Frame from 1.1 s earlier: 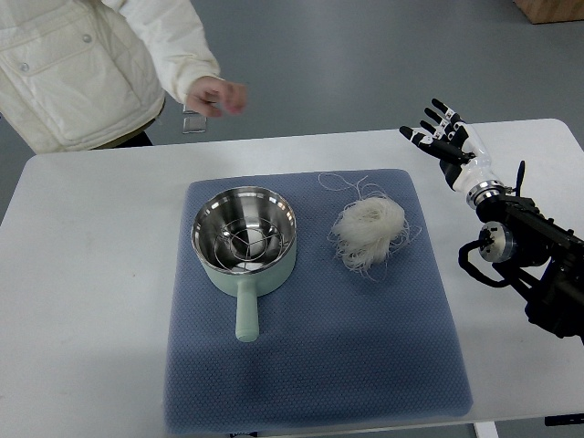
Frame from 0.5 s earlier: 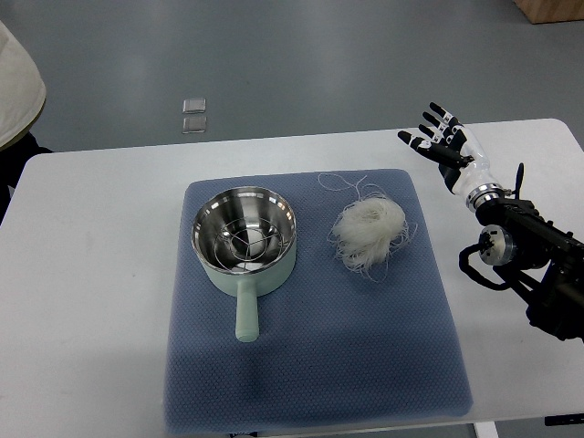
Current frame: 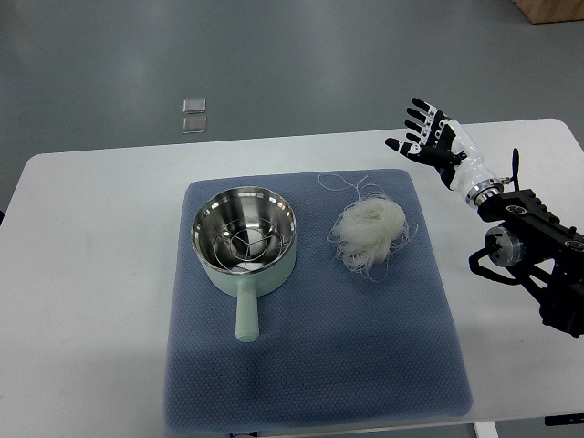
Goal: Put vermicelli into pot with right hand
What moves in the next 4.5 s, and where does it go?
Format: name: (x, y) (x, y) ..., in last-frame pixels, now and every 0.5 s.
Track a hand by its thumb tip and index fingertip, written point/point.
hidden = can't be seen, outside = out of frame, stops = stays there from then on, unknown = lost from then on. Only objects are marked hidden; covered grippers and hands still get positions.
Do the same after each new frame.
white vermicelli bundle: (370, 230) (370, 230) (370, 230) (370, 233) (360, 201) (298, 202) (239, 215) (243, 230) stops
white and black robot hand: (387, 141)/(413, 100) (394, 188)/(381, 140) (399, 229)/(353, 179) (393, 246)/(346, 211) (381, 208)/(347, 173) (321, 204)/(279, 175) (264, 205)/(211, 173) (302, 164)/(279, 104) (372, 129)/(396, 83) (393, 130)/(427, 103)

